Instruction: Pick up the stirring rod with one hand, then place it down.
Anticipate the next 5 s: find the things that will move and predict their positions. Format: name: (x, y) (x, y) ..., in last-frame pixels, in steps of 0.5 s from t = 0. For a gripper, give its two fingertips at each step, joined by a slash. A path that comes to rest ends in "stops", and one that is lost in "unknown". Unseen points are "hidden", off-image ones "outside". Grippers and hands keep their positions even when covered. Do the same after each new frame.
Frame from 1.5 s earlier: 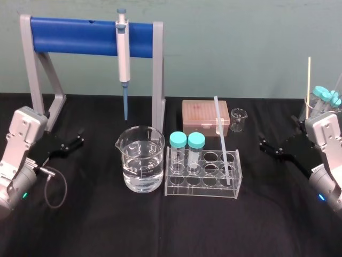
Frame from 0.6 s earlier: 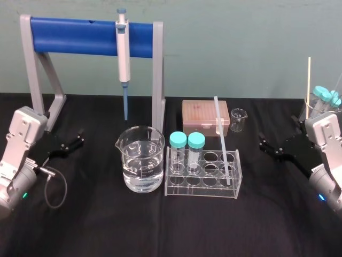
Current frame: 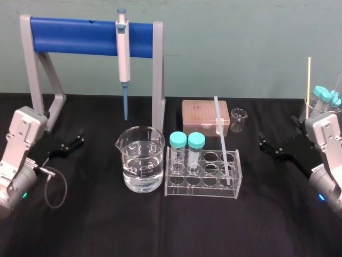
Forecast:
white stirring rod: (222, 140) (222, 140) (222, 140) (222, 140) (222, 140) (222, 140) (222, 140) (222, 140) (224, 140) (226, 137) (226, 119)
robot's right gripper: (259, 133)/(288, 118) (259, 129)/(289, 115) (236, 108)/(265, 99) (214, 111)/(242, 102) (204, 118)/(231, 108) (202, 122)/(228, 113) (203, 122)/(227, 113) (209, 119)/(222, 115) (216, 118)/(218, 117) (216, 116)/(218, 115) (214, 104)/(217, 103)

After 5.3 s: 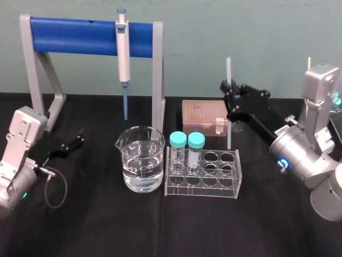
white stirring rod: (229, 103) (241, 74) (241, 76) (241, 77) (241, 79) (241, 79) (240, 79) (240, 80) (239, 81) (238, 89) (238, 109)
robot's right gripper: (221, 82)/(224, 81) (235, 52)/(238, 50) (236, 52)/(239, 51) (235, 55)/(238, 54) (235, 56)/(238, 55) (234, 56)/(237, 55) (234, 56)/(236, 55) (233, 57)/(236, 56) (233, 59)/(235, 58) (232, 63)/(234, 61) (230, 86)/(233, 85)

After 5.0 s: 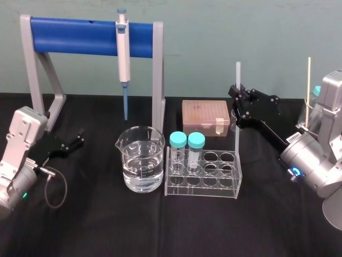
white stirring rod: (238, 109) (234, 110) (234, 112) (233, 114) (231, 118) (229, 123) (228, 128) (227, 132) (227, 137) (228, 140) (224, 139)
robot's right gripper: (230, 86)/(233, 85) (226, 89)/(229, 88) (228, 90)/(230, 89) (227, 92)/(230, 91) (225, 98)/(227, 97) (222, 102)/(224, 101) (221, 107)/(223, 106) (221, 111)/(223, 110) (220, 116)/(222, 115) (220, 120)/(222, 119) (219, 121)/(222, 119)

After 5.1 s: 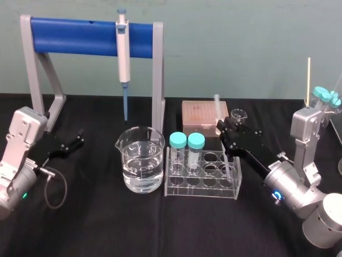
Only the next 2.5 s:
robot's right gripper: (218, 121)/(223, 119) (211, 122)/(227, 115) (206, 125)/(231, 114) (242, 93)/(272, 86) (252, 116)/(283, 111) (253, 115)/(284, 110)

